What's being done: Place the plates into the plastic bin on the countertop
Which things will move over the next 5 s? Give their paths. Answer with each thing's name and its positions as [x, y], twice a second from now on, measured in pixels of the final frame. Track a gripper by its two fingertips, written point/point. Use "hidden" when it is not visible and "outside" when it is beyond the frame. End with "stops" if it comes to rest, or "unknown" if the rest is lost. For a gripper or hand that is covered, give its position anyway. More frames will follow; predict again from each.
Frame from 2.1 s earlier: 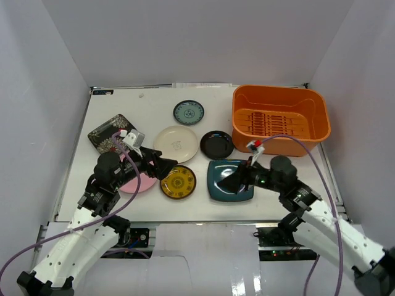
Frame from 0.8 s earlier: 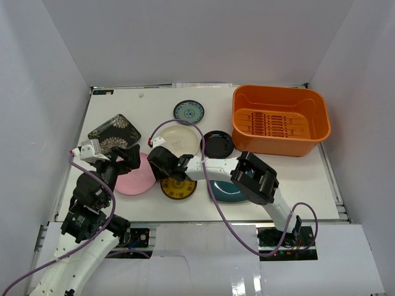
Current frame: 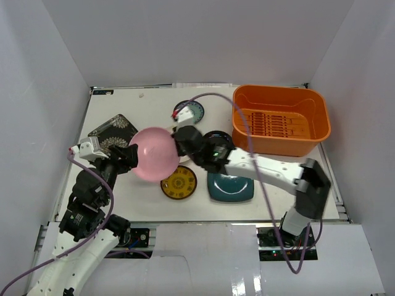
pink round plate: [154, 154] [274, 98] [271, 121] [271, 125] [271, 125] [271, 125] [271, 125] hidden hidden hidden hidden
cream round plate: [177, 144] [177, 144] [177, 144] [178, 142] [195, 123] [242, 106] [272, 116] [271, 125] stops
yellow patterned plate: [178, 182] [178, 182] [178, 184] [178, 188] [178, 188] [178, 188] [178, 188] [178, 188] [177, 190] [172, 194] [208, 152]
robot's left gripper: [120, 148]/[136, 143] [154, 159]/[169, 152] [159, 160]/[166, 156] [153, 145]/[153, 145] [155, 152]/[163, 148] [162, 159]/[173, 154] [162, 161]/[174, 156] [168, 144]/[179, 137] [170, 127]/[178, 118] [179, 118]/[181, 116] [173, 125]/[173, 125]
robot's right gripper: [177, 139]/[177, 139] [300, 103]/[300, 103] [282, 111]/[297, 116] [209, 130]/[228, 124] [198, 135]/[199, 135] [290, 98]/[292, 99] [282, 103]/[297, 112] [209, 173]/[212, 172] [182, 173]/[193, 167] [183, 182]/[183, 182] [224, 124]/[224, 124]

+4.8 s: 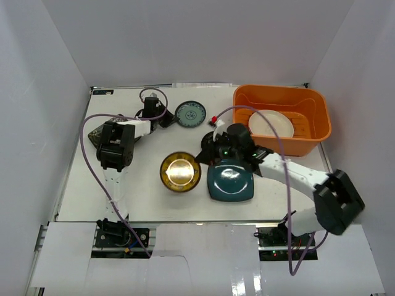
yellow patterned plate: [180, 172] [272, 106] [274, 127] [274, 126] hidden hidden hidden hidden hidden hidden hidden
small blue patterned plate: [190, 114] [187, 108] [236, 100] [276, 109] [275, 122] stops
small black round plate: [217, 145] [217, 145] [217, 145] [217, 145] [217, 145] [217, 145] [218, 145] [215, 147] [221, 137] [258, 102] [267, 108]
teal square plate: [230, 180] [230, 180] [230, 180] [230, 180] [230, 180] [230, 180] [230, 180] [227, 181] [221, 182] stops
robot's left gripper: [177, 119]/[177, 119] [173, 115]/[173, 115] [219, 102]/[219, 102] [260, 106]/[260, 106] [250, 105]/[264, 104] [189, 137]/[202, 134] [200, 143]/[207, 139] [205, 141]/[205, 141] [188, 140]/[188, 140] [241, 88]/[241, 88] [244, 95]/[258, 93]
robot's right gripper: [195, 159]/[196, 159] [290, 109]/[290, 109] [283, 117]/[296, 126] [307, 113]/[307, 113] [288, 138]/[289, 138] [262, 165]/[269, 166] [249, 186]/[259, 193] [244, 184]/[252, 190] [239, 187]/[239, 187] stops

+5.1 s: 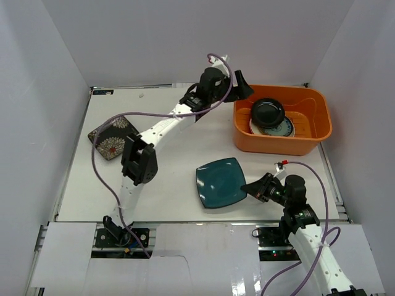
small black round plate: [268, 113] [275, 121] [275, 122] [276, 123] [282, 125] [282, 125] [282, 125] [282, 125] [282, 125] [282, 125] hidden
teal square plate: [221, 183] [224, 131] [253, 116] [271, 116] [269, 119] [269, 119] [269, 119] [269, 119] [269, 119] [269, 119] hidden
black floral square plate: [114, 137] [114, 137] [114, 137] [114, 137] [115, 136] [119, 133] [145, 134] [170, 134] [198, 127] [256, 103] [273, 116]
robot's left gripper: [236, 92]/[252, 90] [142, 130]/[156, 121] [108, 157]/[117, 142] [97, 168]/[106, 152] [99, 157]/[106, 144] [107, 145]/[107, 145] [129, 149]/[129, 149] [153, 143]/[153, 143] [161, 145]/[163, 144] [164, 145]/[173, 146] [170, 154]/[181, 161]
robot's right gripper: [241, 187]/[241, 187] [248, 137]/[248, 137] [293, 114]/[293, 114] [286, 117]/[289, 123] [283, 107]/[291, 116] [274, 120]/[284, 127] [206, 146]/[217, 143] [194, 137]/[208, 133] [202, 136]/[203, 136] [287, 107]/[287, 108] [289, 121]/[290, 121]

